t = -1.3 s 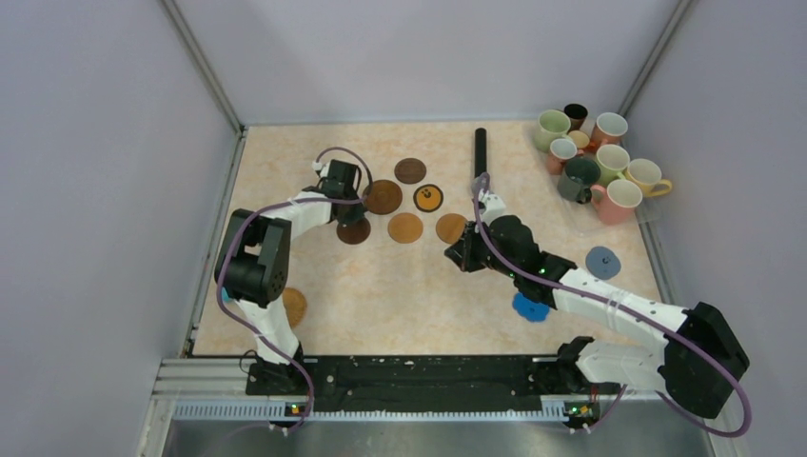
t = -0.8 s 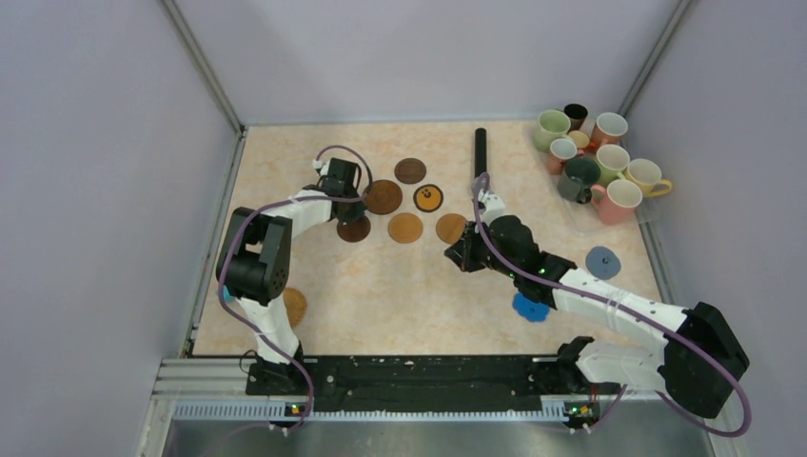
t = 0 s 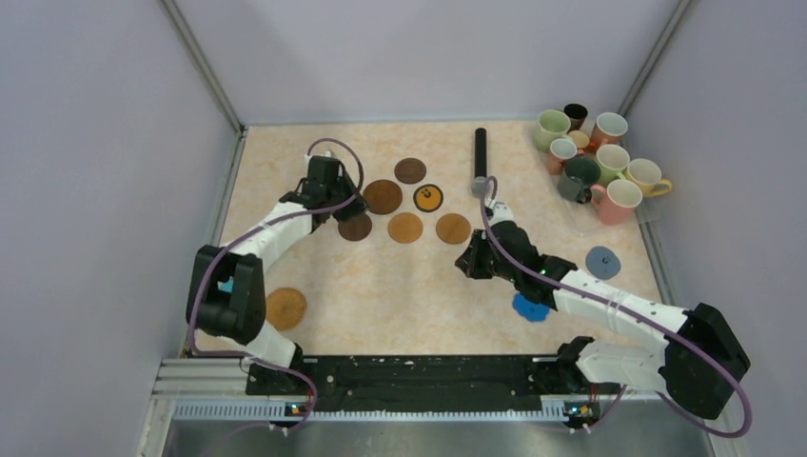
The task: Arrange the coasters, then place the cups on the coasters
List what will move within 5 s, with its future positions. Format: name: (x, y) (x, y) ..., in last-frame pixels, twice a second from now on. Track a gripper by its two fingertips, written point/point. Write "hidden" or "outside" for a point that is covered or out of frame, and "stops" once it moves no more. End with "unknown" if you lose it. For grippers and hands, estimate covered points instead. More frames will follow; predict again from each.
blue flower-shaped coaster: (531, 307) (531, 307) (531, 307) (529, 306) (521, 302) (512, 297) (490, 289) (464, 287) (439, 285) (427, 284) (422, 284)
robot's left gripper: (364, 210)/(370, 206) (339, 202)/(368, 192) (316, 232)/(350, 227) stops
robot's right gripper: (457, 261)/(457, 261) (504, 275)/(505, 275) (532, 297)/(543, 307) (538, 297)/(559, 318) (534, 294)/(555, 316) (520, 286)/(541, 304) (493, 280)/(511, 288) (471, 281)/(483, 284) (447, 282)/(457, 284) (435, 281)/(444, 282) (436, 283)/(442, 284)

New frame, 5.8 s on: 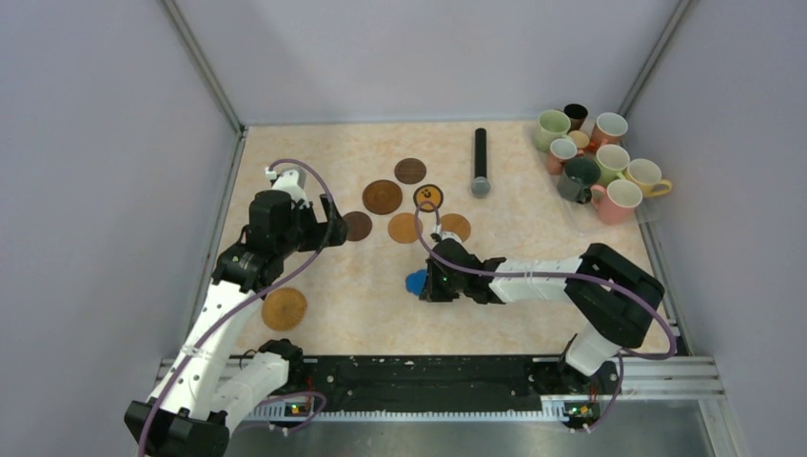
blue flower-shaped coaster: (422, 283) (428, 266) (430, 260) stops
robot's left gripper: (312, 230)/(347, 225) (312, 230)/(347, 225) (311, 230)/(347, 225) (292, 232)/(328, 219) (283, 262)/(283, 262) (293, 307)/(293, 307) (299, 306)/(299, 306) (318, 292)/(318, 292) (317, 291)/(317, 291) (290, 299)/(290, 299) (296, 300)/(296, 300)
robot's right gripper: (420, 296)/(421, 296) (426, 277)/(427, 277) (426, 270)/(426, 270) (425, 272)/(425, 272) (423, 256)/(437, 255) (426, 255)/(455, 253) (429, 257)/(458, 255) stops

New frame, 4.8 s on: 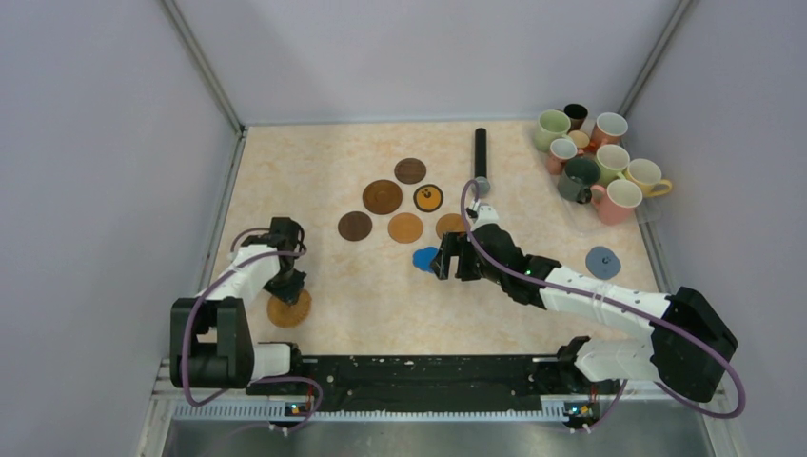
large light wooden coaster: (289, 307) (306, 292) (326, 286) (345, 280) (365, 274) (375, 265) (379, 260) stops
robot's left gripper: (294, 301)/(294, 301) (312, 290)/(312, 290) (343, 275)/(343, 275) (360, 275)/(360, 275) (371, 273)/(371, 273) (381, 264)/(381, 264) (384, 258)/(384, 258) (384, 256)/(384, 256) (384, 254)/(384, 254) (369, 242)/(391, 228) (330, 219)/(363, 215)
robot's right gripper: (431, 263)/(460, 261) (431, 263)/(460, 261) (431, 263)/(460, 261) (432, 265)/(461, 263) (432, 265)/(461, 263) (433, 265)/(462, 263) (433, 264)/(462, 262) (435, 265)/(464, 263) (436, 267)/(465, 264) (434, 255)/(464, 256) (510, 217)/(511, 217)

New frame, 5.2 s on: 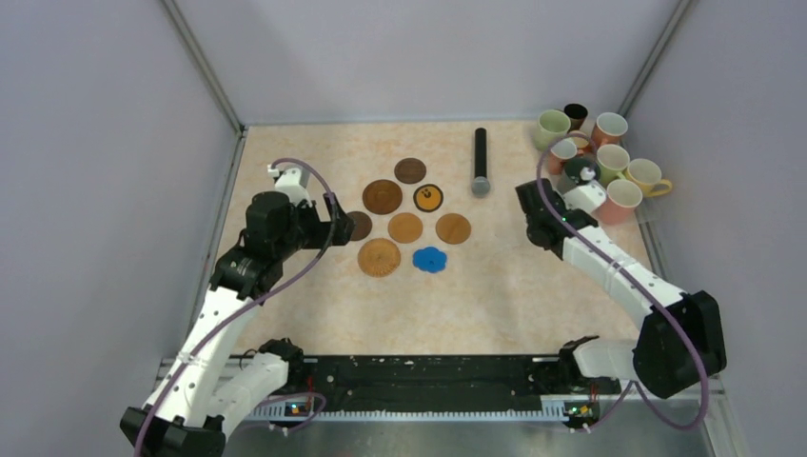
round grey-blue coaster: hidden hidden hidden (603, 263) (597, 265) (590, 269) (582, 272) (583, 280) (591, 287) (589, 289) (583, 294)
robot's right gripper: (549, 222)/(549, 223) (617, 252)/(618, 252) (621, 258)/(622, 258) (622, 257)/(622, 258) (621, 256)/(621, 257) (612, 256)/(612, 257) (584, 256)/(584, 257) (569, 265)/(570, 266) (610, 274)/(610, 275) (613, 280)/(614, 280) (595, 278)/(595, 278)

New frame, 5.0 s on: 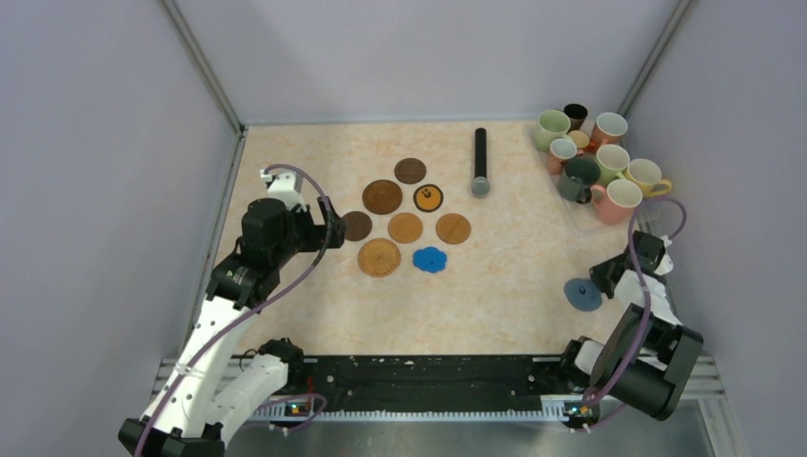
robot's right gripper: (594, 278)/(594, 278) (564, 276)/(564, 277) (614, 288)/(614, 289) (604, 299)/(604, 300) (584, 282)/(584, 282) (589, 280)/(589, 281) (607, 307)/(607, 307) (602, 312)/(602, 313) (590, 288)/(590, 289) (599, 302)/(600, 303) (600, 307)/(601, 307)

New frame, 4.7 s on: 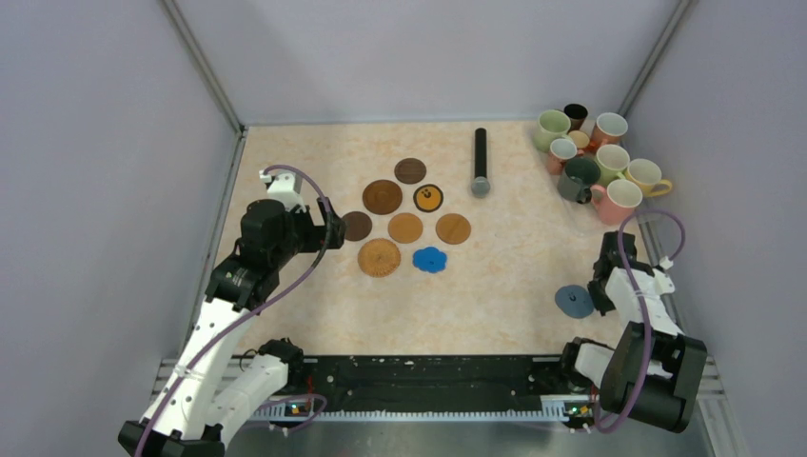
round grey-blue coaster: (574, 300) (570, 300) (541, 305) (532, 307) (532, 307) (532, 307) (530, 304) (517, 296) (502, 293) (478, 301) (467, 307)
robot's right gripper: (602, 307)/(602, 308) (594, 303)/(594, 304) (552, 293)/(553, 294) (542, 287)/(543, 289) (549, 295)/(560, 308) (540, 298)/(557, 315) (533, 298)/(548, 314) (526, 287)/(539, 300) (511, 276)/(523, 286) (482, 278)/(493, 284) (471, 284)/(485, 291)

